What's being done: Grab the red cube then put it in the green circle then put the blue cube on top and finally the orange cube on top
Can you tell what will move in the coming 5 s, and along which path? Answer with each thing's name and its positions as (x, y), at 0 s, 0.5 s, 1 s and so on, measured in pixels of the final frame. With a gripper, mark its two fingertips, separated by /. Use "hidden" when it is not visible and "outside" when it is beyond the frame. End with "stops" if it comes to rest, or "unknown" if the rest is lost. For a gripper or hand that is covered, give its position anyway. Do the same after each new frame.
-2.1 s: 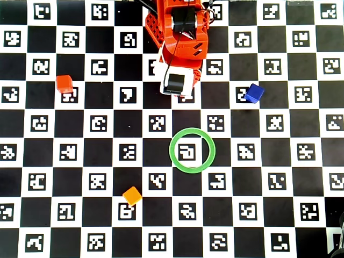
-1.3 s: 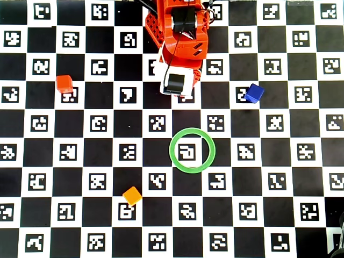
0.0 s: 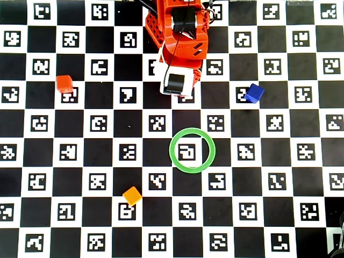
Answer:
red robot gripper: (180, 94)/(183, 95) (180, 94)/(182, 95) (179, 94)/(182, 95) (174, 94)/(175, 95) (165, 93)/(165, 97) (156, 93)/(155, 98) (112, 90)/(103, 100) (79, 78)/(54, 91) (67, 69)/(33, 74) (72, 77)/(40, 82) (73, 78)/(41, 84)

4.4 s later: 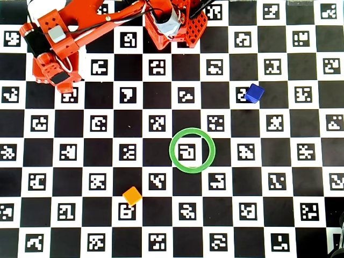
red cube: (64, 84) (64, 84) (64, 84) (64, 84) (64, 84) (66, 84) (64, 86) (61, 86) (74, 104) hidden hidden
red robot gripper: (71, 76)/(40, 82) (73, 78)/(41, 83) (74, 80)/(43, 85) (75, 82)/(44, 87) (75, 82)/(52, 86) (74, 82)/(58, 87) (72, 84)/(56, 88) (69, 84)/(54, 89) (80, 99)/(67, 108) (134, 129)/(128, 142) (163, 139)/(160, 153)

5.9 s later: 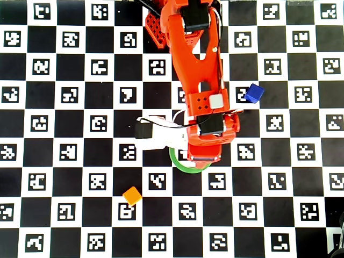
red robot gripper: (198, 146)/(200, 161) (195, 144)/(196, 159) (193, 143)/(194, 158) (192, 142)/(192, 157) (192, 142)/(192, 169) (192, 140)/(192, 177) (191, 135)/(191, 172) (190, 129)/(190, 167) (191, 123)/(192, 161) (222, 107)/(233, 143) (252, 92)/(273, 124)

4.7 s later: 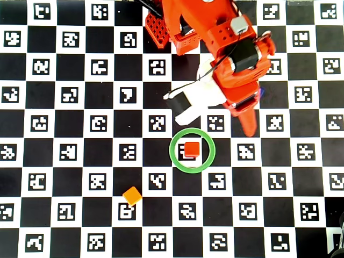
red robot gripper: (235, 101)/(250, 136) (262, 87)/(289, 116) (269, 75)/(298, 97) (259, 80)/(287, 103) (251, 84)/(277, 107) (249, 87)/(275, 109) (249, 87)/(275, 109) (249, 87)/(272, 106) (249, 87)/(266, 102) (249, 87)/(261, 98) (249, 95)/(259, 106)

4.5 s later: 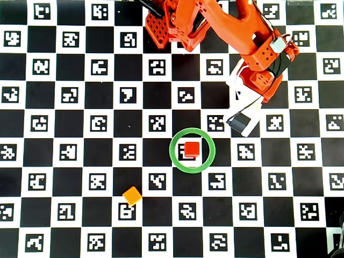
red robot gripper: (249, 87)/(261, 98) (249, 95)/(259, 106) (244, 107)/(254, 119) (226, 131)/(231, 146) (214, 135)/(218, 150) (203, 138)/(204, 154) (195, 140)/(195, 156) (194, 139)/(194, 156) (193, 139)/(193, 156) (193, 138)/(193, 159) (193, 138)/(192, 163)

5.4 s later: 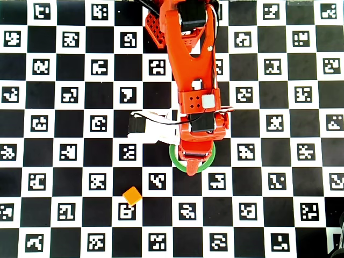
red robot gripper: (193, 138)/(191, 175) (193, 137)/(189, 177) (192, 137)/(188, 180) (169, 154)/(153, 194) (151, 176)/(131, 212) (144, 182)/(120, 212) (139, 187)/(112, 213) (140, 189)/(113, 214) (138, 190)/(115, 213) (137, 190)/(122, 206) (137, 190)/(125, 203)

